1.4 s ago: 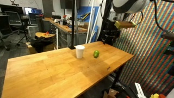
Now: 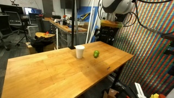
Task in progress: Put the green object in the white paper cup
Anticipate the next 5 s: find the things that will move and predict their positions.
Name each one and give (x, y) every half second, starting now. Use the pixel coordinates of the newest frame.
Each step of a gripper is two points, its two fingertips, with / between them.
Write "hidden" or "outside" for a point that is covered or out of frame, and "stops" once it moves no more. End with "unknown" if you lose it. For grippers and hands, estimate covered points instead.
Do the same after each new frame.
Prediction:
green toy pepper: (96, 54) (96, 54) (96, 54) (96, 54) (97, 54) (96, 53) (94, 47) (91, 40) (85, 38) (82, 41) (82, 45)
gripper: (107, 42)/(97, 41) (102, 48)/(93, 46) (99, 50)/(92, 47) (98, 53)/(91, 50) (101, 54)/(94, 52) (99, 54)/(94, 52) (97, 48)/(91, 46) (94, 39)/(88, 37) (88, 38)/(81, 37) (86, 40)/(79, 39) (84, 44)/(78, 44)

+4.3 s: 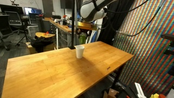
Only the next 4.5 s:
green toy pepper: (83, 39) (82, 44) (82, 46) (82, 49) (82, 51) stops
gripper: (86, 39)/(79, 38) (85, 43)/(79, 43) (84, 44)/(77, 44) (84, 43)/(76, 42) (87, 38)/(79, 37) stops

